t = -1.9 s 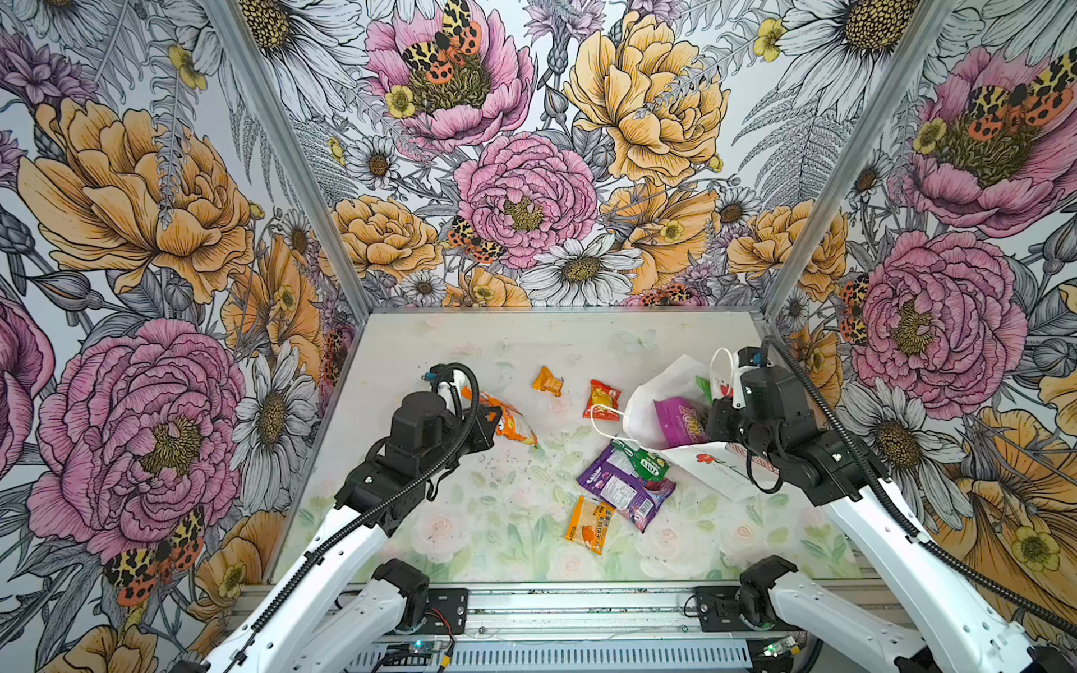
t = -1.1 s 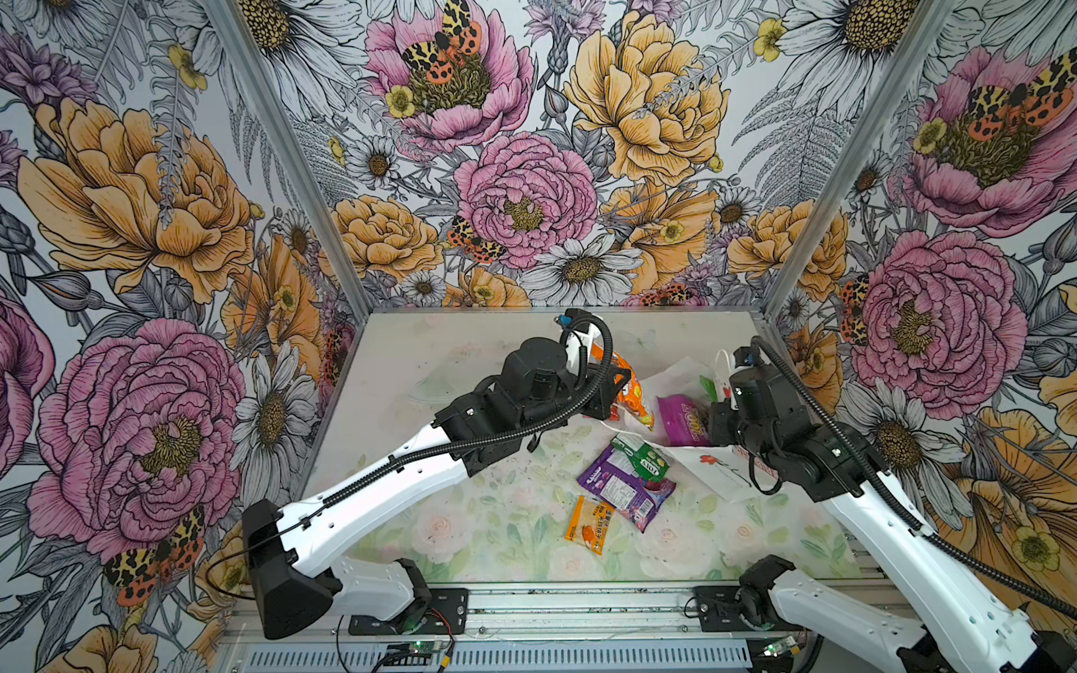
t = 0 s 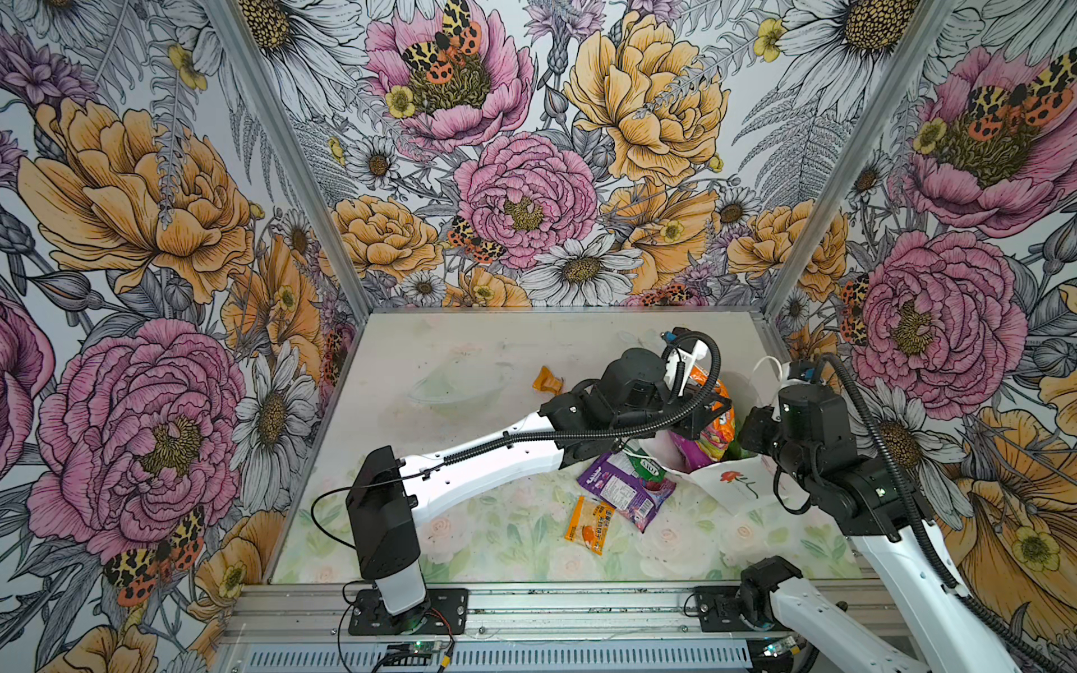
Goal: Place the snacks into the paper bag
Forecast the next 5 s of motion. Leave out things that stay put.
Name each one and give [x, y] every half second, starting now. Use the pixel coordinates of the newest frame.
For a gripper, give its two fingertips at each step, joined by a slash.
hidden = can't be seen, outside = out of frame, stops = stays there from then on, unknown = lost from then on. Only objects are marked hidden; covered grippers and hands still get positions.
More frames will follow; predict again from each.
white paper bag: [714, 441] [721, 441] [725, 439] [729, 439] [731, 439] [731, 439] [730, 439] [730, 437] [731, 437] stops
orange Fox's candy bag: [710, 412] [732, 393] [735, 419] [725, 424] [732, 431] stops
magenta snack bag: [688, 441] [693, 441] [698, 441] [700, 437] [702, 437] [703, 435] [702, 434] [702, 432] [702, 432] [703, 432] [711, 434]
robot's left gripper: [729, 404]/[730, 404] [751, 386]/[751, 386] [749, 405]/[750, 406] [732, 410]/[732, 410] [746, 425]/[747, 426] [752, 430]/[760, 433] [718, 411]/[753, 426] [631, 378]/[672, 390] [595, 402]/[627, 402] [643, 418]/[664, 418] [690, 411]/[692, 411]
robot's right gripper: [755, 413]/[756, 413] [763, 412]/[764, 412] [769, 412]/[770, 412] stops

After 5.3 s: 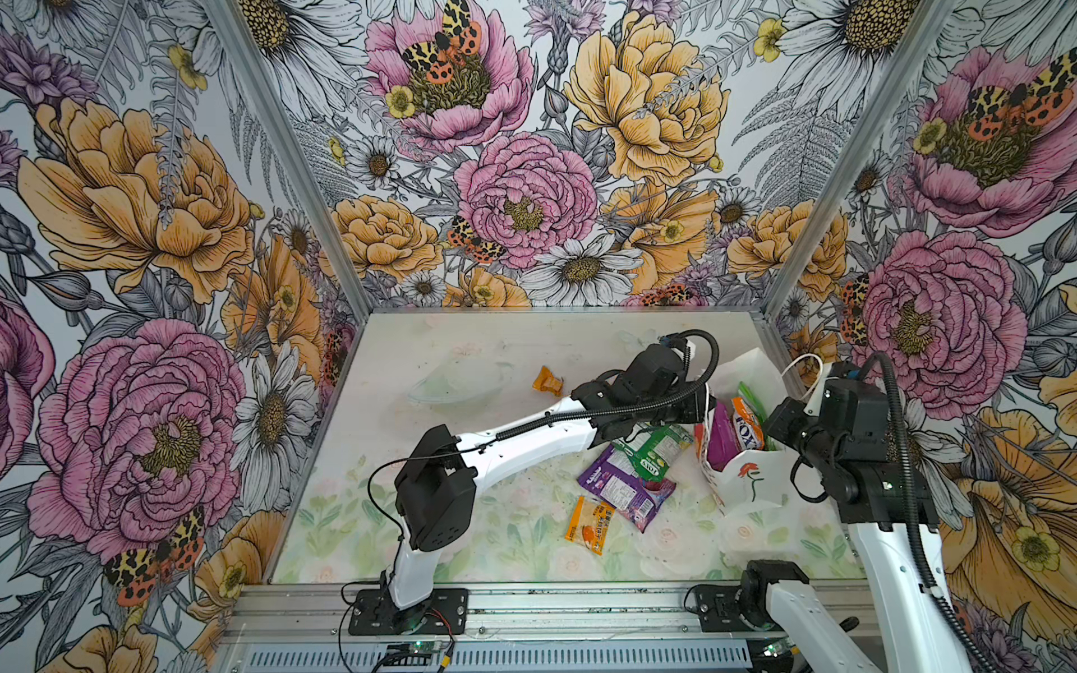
white paper bag: [745, 432] [705, 424] [641, 413] [669, 412] [686, 422] stops
orange Fox's candy bag: [747, 427] [715, 421] [651, 414] [678, 413] [696, 422] stops
green Fox's candy bag: [651, 449] [638, 448] [568, 439] [554, 435] stops
purple Fox's candy bag: [626, 486] [624, 488] [560, 498] [542, 503] stops
small orange candy packet: [549, 382] [549, 382] [529, 371] stops
orange-yellow cracker packet: [589, 523] [589, 523] [581, 544] stops
magenta snack bag: [722, 437] [690, 426] [630, 417] [654, 416] stops
robot's left gripper: [716, 404]/[717, 404] [678, 396]/[679, 396] [608, 380]/[609, 380] [654, 387]/[654, 387] [649, 380]/[656, 379] [629, 376]/[652, 374] [559, 396]/[585, 393] [484, 440]/[508, 427] [514, 450]/[533, 436] [536, 446]/[546, 436] [539, 444]/[541, 442]
robot's right gripper: [778, 409]/[779, 409] [730, 394]/[730, 394] [670, 379]/[670, 379] [710, 386]/[711, 387] [718, 398]/[718, 398] [724, 397]/[725, 397] [727, 397]/[727, 397] stops

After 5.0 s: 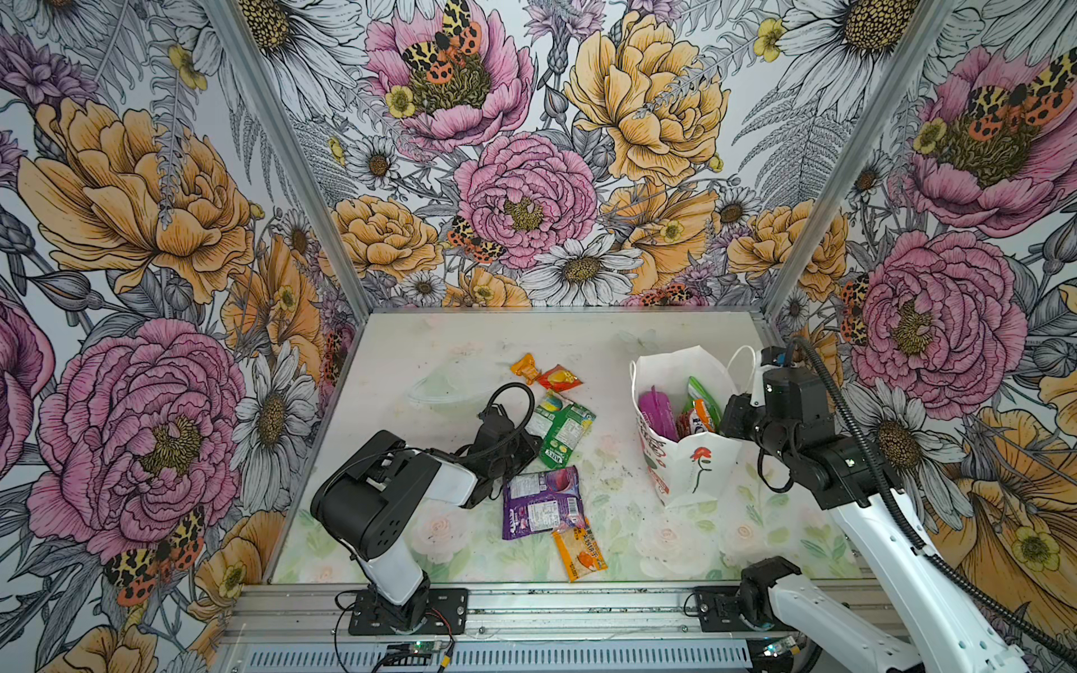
white paper bag: [688, 422] [688, 422] [686, 422] [672, 421] [665, 421] [664, 421] [670, 422] [676, 423] stops
green Fox's candy bag: [560, 429] [547, 426] [518, 400] [529, 355] [587, 355] [629, 368] [653, 389] [677, 411] [689, 419] stops
robot's left gripper: [539, 444]/[542, 442] [534, 438]/[535, 437] [512, 402]/[513, 401] [524, 352]/[526, 351] [595, 336]/[597, 336] [643, 368]/[644, 368] [667, 389]/[668, 389] [689, 397]/[689, 397] [688, 399]/[689, 399] [696, 406]/[697, 406] [703, 407]/[704, 407]
robot's right gripper: [732, 402]/[732, 402] [732, 402]/[733, 402] [725, 402]/[726, 402] [705, 398]/[705, 398] [690, 395]/[691, 395] [705, 394]/[705, 394] [708, 394]/[709, 394] stops

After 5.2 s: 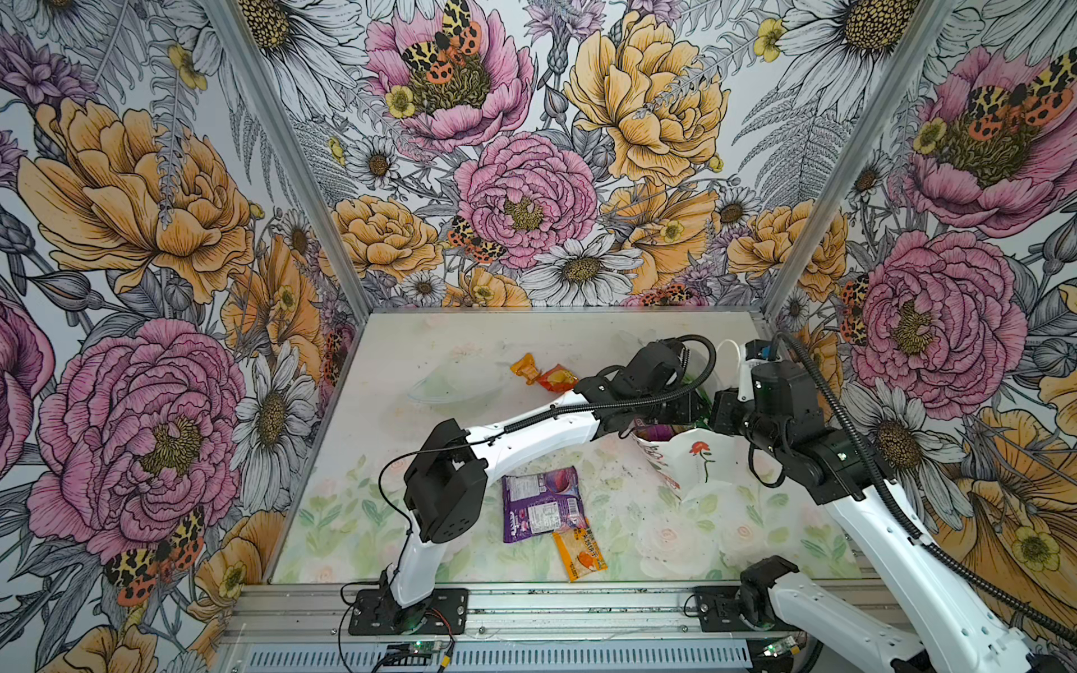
purple Fox's candy bag: [542, 503] [542, 503] [542, 503] [542, 503] [542, 503] [542, 503] [542, 503] [543, 502] [541, 494] [530, 458] [514, 411]
robot's left gripper: [700, 408]/[707, 408] [686, 400]/[706, 402] [636, 384]/[665, 389] [516, 389]/[548, 389] [480, 473]/[513, 466] [488, 510]/[521, 503] [502, 513]/[523, 509] [514, 508]/[518, 507] [514, 497]/[515, 496] [505, 473]/[505, 473] [508, 421]/[508, 421]

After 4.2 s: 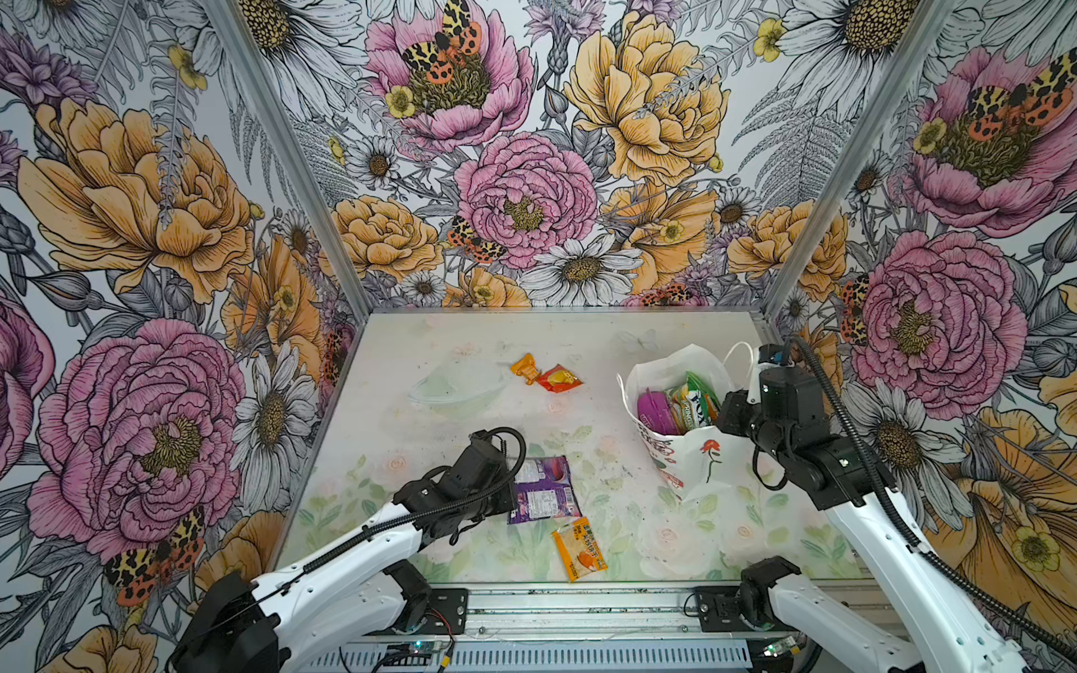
purple Fox's candy bag: [540, 490] [525, 442] [509, 395] [563, 338] [618, 323] [669, 344] [707, 364] [709, 378] [705, 389] [704, 395] [703, 401]
robot's left gripper: [513, 491]/[514, 491] [504, 460]/[504, 460] [512, 391]/[512, 391] [571, 336]/[571, 336] [658, 310]/[659, 310] [700, 341]/[701, 342] [722, 360]/[723, 360] [722, 373]/[722, 374] [717, 385]/[717, 386] [710, 384]/[710, 384] [719, 397]/[719, 397]

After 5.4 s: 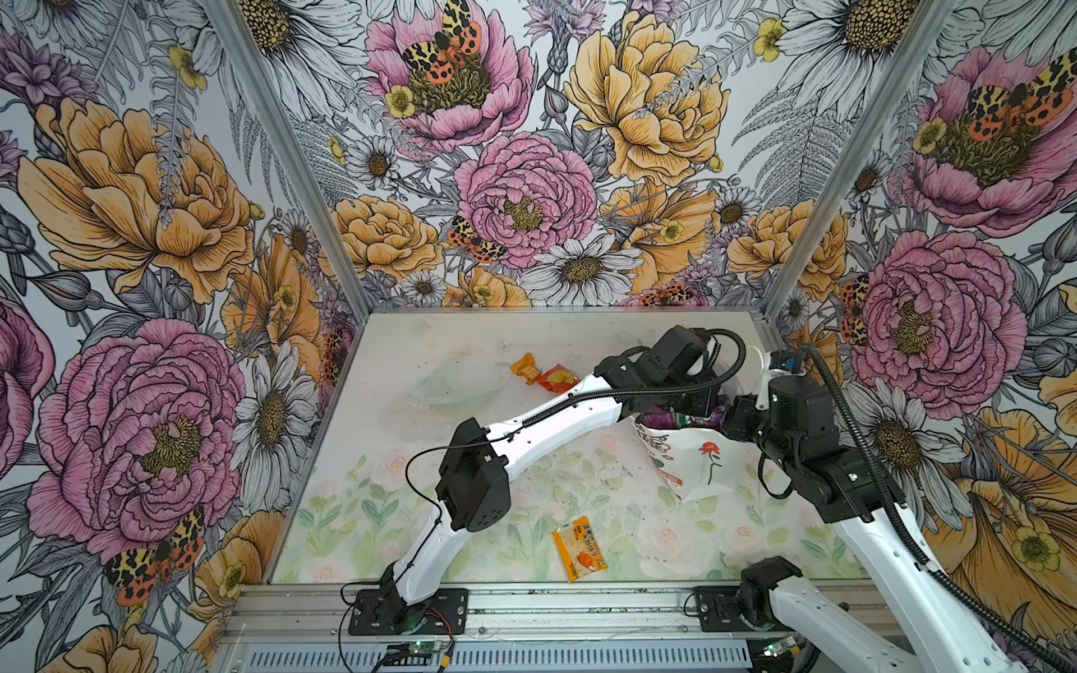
robot's left gripper: [717, 404]/[718, 404] [700, 402]/[713, 406] [667, 389]/[694, 399] [568, 369]/[601, 379] [493, 389]/[522, 385] [535, 380]/[563, 378] [546, 379]/[574, 385] [553, 381]/[568, 387] [558, 384]/[562, 386] [551, 386]/[552, 387] [550, 397]/[551, 397]

